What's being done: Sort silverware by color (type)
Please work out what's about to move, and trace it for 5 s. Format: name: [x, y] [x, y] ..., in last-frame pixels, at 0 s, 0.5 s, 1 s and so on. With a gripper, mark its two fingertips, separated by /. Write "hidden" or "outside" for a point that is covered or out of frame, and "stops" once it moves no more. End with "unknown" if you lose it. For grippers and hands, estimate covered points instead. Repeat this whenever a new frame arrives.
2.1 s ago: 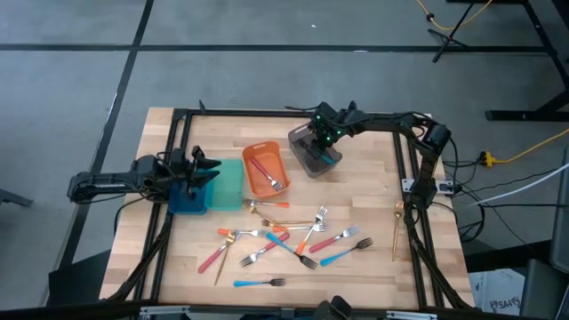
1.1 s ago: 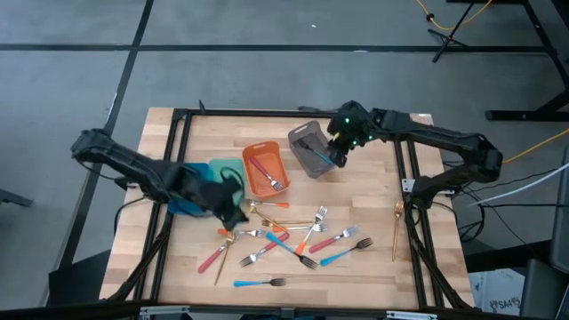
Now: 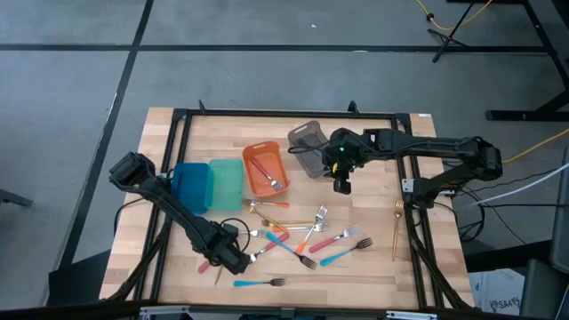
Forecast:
gold fork: [225, 255] [225, 255] [225, 255] [225, 255] [225, 255] [225, 255] [228, 255] [232, 249] [230, 229] [223, 199] [220, 178]
robot's left gripper: [222, 259]/[230, 263] [220, 259]/[228, 263] [220, 259]/[228, 262] [221, 260]/[225, 262] [222, 261]/[225, 262] [223, 262]/[224, 262] [228, 263]/[229, 263] [242, 260]/[243, 261] [233, 233]/[234, 233] [220, 191]/[221, 192] [219, 179]/[219, 180]

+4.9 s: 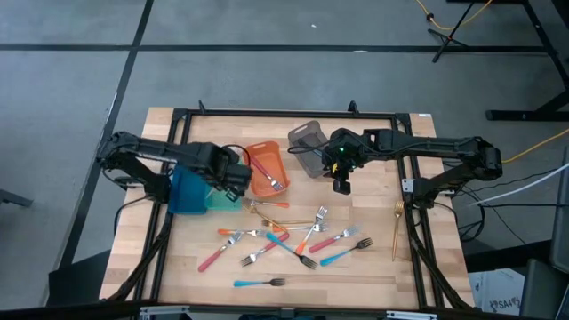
robot's left gripper: [220, 179]/[221, 180] [220, 185]/[221, 185] [216, 191]/[217, 192] [223, 192]/[224, 192] [222, 186]/[223, 187] [222, 185]/[223, 186] [222, 184]/[226, 186] [223, 184]/[227, 186] [224, 185]/[227, 187] [229, 176]/[232, 178] [231, 178]/[235, 181]
robot's right gripper: [324, 177]/[324, 171] [324, 177]/[324, 171] [323, 176]/[323, 171] [322, 176]/[322, 171] [322, 176]/[322, 171] [322, 176]/[322, 171] [322, 176]/[322, 171] [322, 176]/[322, 171] [323, 176]/[323, 171] [323, 178]/[323, 173] [333, 209]/[332, 203]

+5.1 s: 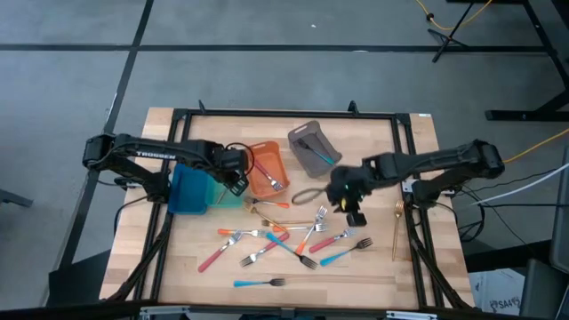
pink-handled fork: [334, 239] [334, 239] [334, 239] [334, 239] [334, 239] [334, 240] [334, 240] [335, 238] [336, 235] [318, 214] [293, 180]
robot's right gripper: [335, 214]/[333, 208] [349, 235]/[347, 229] [341, 238]/[339, 233] [336, 242]/[334, 237] [337, 241]/[335, 235] [336, 242]/[334, 237] [336, 240]/[336, 239] [337, 239]/[337, 239] [340, 238]/[340, 238] [319, 214]/[319, 213] [292, 170]/[292, 170]

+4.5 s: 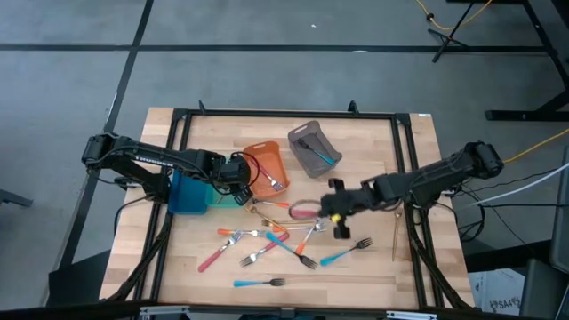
pink-handled fork: [318, 214] [293, 180] [273, 160] [268, 166] [266, 170] stops
robot's right gripper: [319, 214]/[319, 213] [292, 170]/[292, 170] [273, 161]/[273, 161] [265, 169]/[265, 169] [263, 171]/[264, 170] [265, 170]/[265, 169] [267, 172]/[267, 170] stops

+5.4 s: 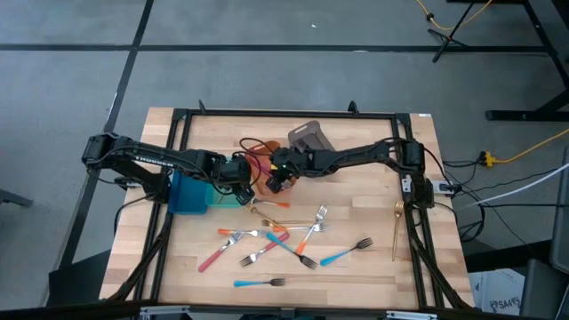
blue-handled fork: [347, 252] [347, 252] [347, 252] [347, 252] [347, 252] [347, 252] [347, 252] [346, 250] [348, 245] [343, 233] [322, 216]
robot's left gripper: [244, 182]/[247, 185] [244, 182]/[247, 185] [244, 182]/[246, 185] [244, 182]/[247, 185] [244, 182]/[247, 185] [244, 182]/[247, 185] [244, 182]/[246, 185] [244, 182]/[246, 185] [244, 182]/[246, 185] [256, 181]/[258, 184] [265, 179]/[267, 182]
robot's right gripper: [270, 172]/[272, 169] [269, 174]/[271, 171] [290, 176]/[292, 171] [331, 211]/[331, 206] [352, 237]/[351, 231] [351, 253]/[349, 248] [353, 251]/[352, 246] [354, 250]/[353, 246] [354, 248]/[354, 247] [356, 221]/[356, 221] [336, 187]/[336, 187]

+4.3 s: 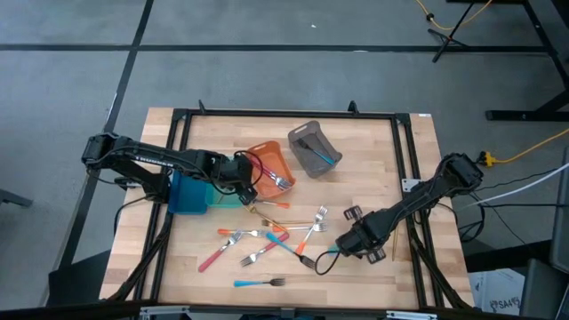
blue-handled fork: [352, 240] [330, 223] [309, 205] [287, 188] [286, 191] [285, 191] [284, 190] [284, 190] [284, 189] [284, 189] [285, 179]
robot's left gripper: [248, 182]/[251, 185] [261, 180]/[263, 183] [273, 181]/[275, 184] [277, 185]/[279, 188] [278, 192]/[279, 195] [275, 205]/[277, 208] [273, 210]/[274, 213] [270, 211]/[271, 211] [270, 210]/[270, 210] [270, 210]/[270, 210] [271, 202]/[271, 203]
robot's right gripper: [359, 236]/[359, 236] [344, 199]/[344, 199] [317, 174]/[317, 174] [290, 179]/[289, 179] [288, 183]/[287, 183] [287, 183]/[286, 183] [287, 183]/[286, 182] [287, 183]/[286, 182] [287, 182]/[287, 182] [287, 187]/[284, 184] [288, 188]/[285, 185]

